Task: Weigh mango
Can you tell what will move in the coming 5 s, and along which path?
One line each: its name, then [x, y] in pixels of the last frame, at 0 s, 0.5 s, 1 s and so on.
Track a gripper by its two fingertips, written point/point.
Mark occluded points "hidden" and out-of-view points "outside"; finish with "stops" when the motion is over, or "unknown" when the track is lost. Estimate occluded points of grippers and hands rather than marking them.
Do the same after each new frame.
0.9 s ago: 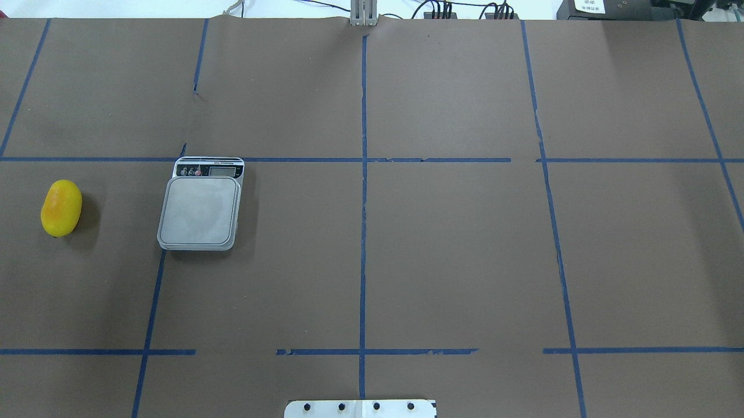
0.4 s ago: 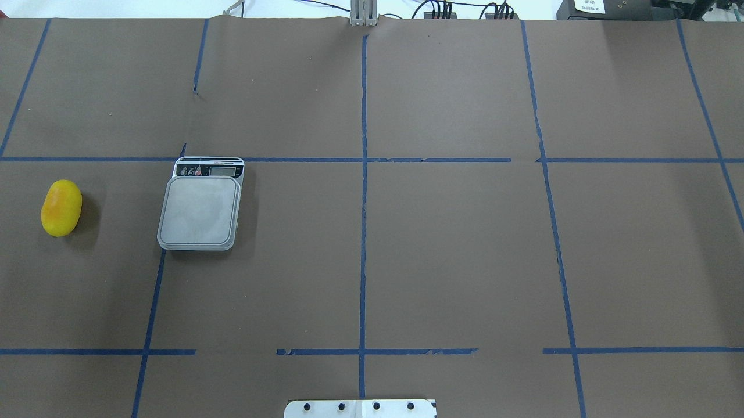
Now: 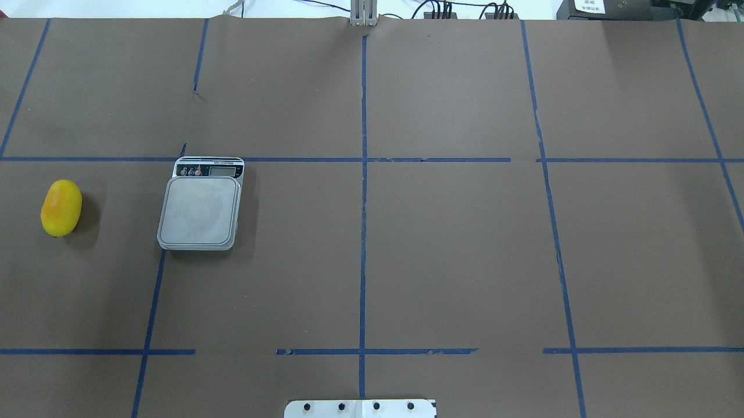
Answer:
yellow mango: [62, 208] [62, 208] [62, 208] [62, 208] [70, 206] [107, 196] [144, 187] [175, 184] [188, 198] [193, 202] [193, 202]
robot's left gripper: outside outside outside/[13, 172] [18, 205]/[64, 203] [37, 213]/[79, 211] [60, 212]/[89, 210] [100, 184]/[129, 174] [177, 201]/[206, 187] [184, 211]/[214, 200] [183, 213]/[213, 204] [167, 196]/[210, 185]

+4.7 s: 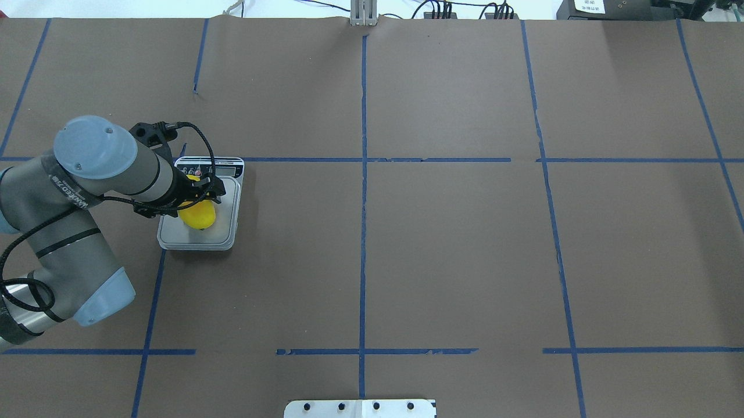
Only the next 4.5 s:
robot's left gripper: [181, 213]/[216, 203] [132, 173]/[178, 165] outside/[11, 147] outside outside outside outside outside outside outside

